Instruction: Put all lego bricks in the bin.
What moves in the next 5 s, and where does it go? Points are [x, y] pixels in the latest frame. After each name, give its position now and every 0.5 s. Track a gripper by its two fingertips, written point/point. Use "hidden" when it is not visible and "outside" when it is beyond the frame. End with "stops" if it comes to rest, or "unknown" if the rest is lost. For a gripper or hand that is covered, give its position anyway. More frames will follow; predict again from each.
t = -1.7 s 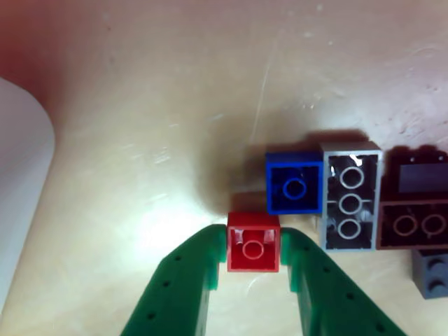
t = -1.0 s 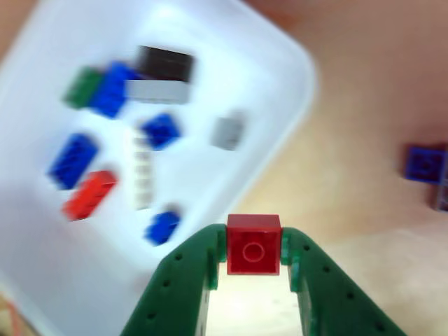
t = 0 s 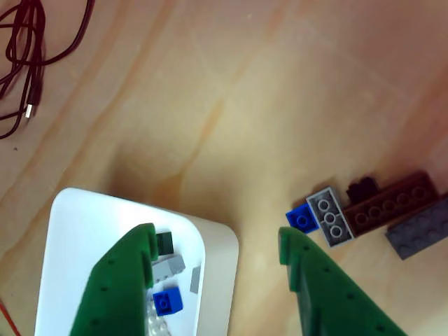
small red lego brick: hidden hidden hidden hidden hidden [380, 236] [284, 288] hidden hidden hidden hidden
square blue lego brick: [302, 219] [226, 255] [216, 241] [243, 226] [254, 244] [259, 247] [281, 255] hidden hidden hidden hidden
light gray 2x4 lego brick: [330, 216] [254, 227] [245, 201] [270, 179] [275, 193] hidden hidden [260, 6] [208, 169] [243, 213] [254, 213]
dark gray 2x6 lego brick: [424, 227] [381, 161] [385, 91] [416, 52] [430, 60] hidden hidden [417, 96] [367, 216] [415, 220] hidden
square green lego brick: hidden [419, 29] hidden hidden hidden hidden hidden hidden [440, 326] hidden hidden
long brown lego brick: [391, 204] [316, 172] [307, 117] [337, 78] [350, 85] hidden hidden [385, 27] [364, 132] [422, 124] hidden
small black lego brick: [363, 190] [270, 173] [251, 130] [272, 101] [279, 113] hidden hidden hidden [348, 71] [408, 34] hidden
green two-finger gripper: [152, 225]/[281, 230] [177, 225]/[281, 230] [187, 225]/[281, 230] [201, 225]/[283, 230] [223, 226]/[284, 230] [206, 227]/[284, 230] [118, 228]/[281, 230] [138, 227]/[282, 230] [158, 226]/[282, 230] [211, 225]/[285, 228] [219, 226]/[283, 229]

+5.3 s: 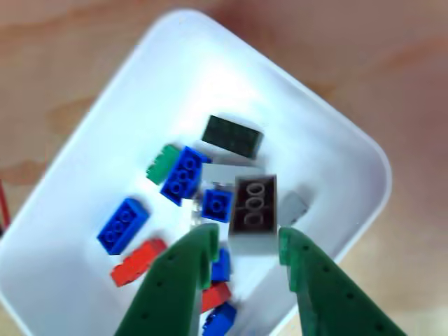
small red lego brick: [214, 297] hidden hidden hidden hidden [113, 184] [244, 270] hidden hidden hidden hidden
square blue lego brick: [216, 265] hidden hidden hidden hidden [124, 157] [248, 234] hidden hidden hidden hidden
light gray 2x4 lego brick: [253, 213] hidden hidden hidden hidden [154, 134] [288, 216] hidden hidden hidden hidden
dark gray 2x6 lego brick: hidden hidden [268, 83] [261, 124] [255, 166] [262, 160] [272, 153] hidden hidden hidden hidden
square green lego brick: hidden hidden [340, 163] [385, 217] [430, 270] hidden hidden hidden [284, 138] [292, 156] [273, 176]
green two-finger gripper: [216, 226]/[281, 230] [171, 227]/[281, 230] [143, 228]/[282, 231] [184, 227]/[283, 230] [224, 226]/[284, 230] [167, 228]/[283, 229] [97, 232]/[281, 229] [135, 228]/[282, 229] [159, 225]/[282, 229] [163, 225]/[282, 229] [156, 226]/[282, 230]

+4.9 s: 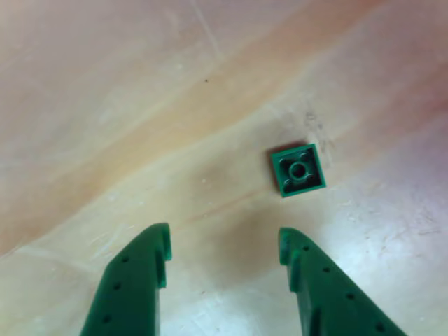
small red lego brick: hidden hidden hidden [186, 239] [202, 177] [168, 122] hidden hidden hidden hidden hidden
square blue lego brick: hidden hidden hidden [119, 250] [208, 150] [172, 101] hidden hidden hidden hidden hidden
light gray 2x4 lego brick: hidden hidden hidden [161, 230] [242, 131] [197, 77] [97, 45] [7, 18] hidden hidden hidden
dark gray 2x6 lego brick: hidden hidden hidden [148, 167] [228, 78] [178, 35] hidden hidden hidden hidden hidden
square green lego brick: [298, 170] [233, 208] [254, 262] [239, 227] [218, 136] [164, 76] hidden hidden hidden hidden hidden
long brown lego brick: hidden hidden hidden hidden hidden hidden hidden [417, 55] [383, 100] [311, 115] [284, 122]
green two-finger gripper: [166, 225]/[282, 230] [162, 227]/[283, 229] [223, 226]/[285, 229] [220, 226]/[282, 229] [192, 227]/[282, 231] [177, 227]/[281, 232] [176, 226]/[282, 231] [171, 226]/[282, 230] [149, 225]/[282, 228] [138, 227]/[282, 229] [162, 226]/[282, 229]

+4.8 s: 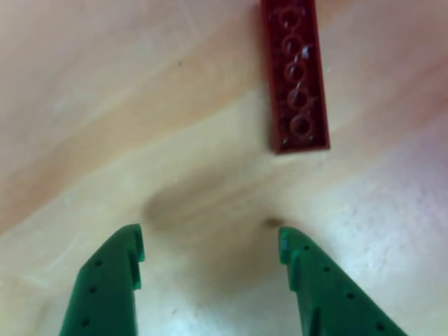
small red lego brick: hidden hidden hidden [281, 190] hidden hidden hidden hidden hidden hidden [189, 262]
square blue lego brick: hidden hidden [273, 198] [281, 174] hidden hidden hidden hidden hidden hidden [188, 235]
light gray 2x4 lego brick: hidden hidden [305, 186] [321, 156] hidden hidden hidden hidden hidden hidden [218, 219]
dark gray 2x6 lego brick: hidden hidden [300, 141] [315, 105] hidden hidden hidden hidden hidden hidden [216, 178]
square green lego brick: hidden hidden [272, 168] [277, 140] hidden hidden hidden hidden hidden hidden [186, 205]
long brown lego brick: [295, 70] [266, 200] [254, 253] [230, 197] hidden hidden hidden hidden hidden hidden [139, 229]
small black lego brick: hidden [338, 143] hidden hidden hidden hidden hidden [227, 233] [254, 233] [251, 223] [248, 213]
green two-finger gripper: [138, 227]/[281, 229] [198, 225]/[284, 228] [223, 226]/[285, 229] [177, 227]/[283, 230] [146, 226]/[282, 229] [152, 226]/[282, 229] [168, 225]/[283, 229] [190, 225]/[283, 229] [224, 227]/[283, 230] [209, 226]/[282, 230] [195, 225]/[281, 230]

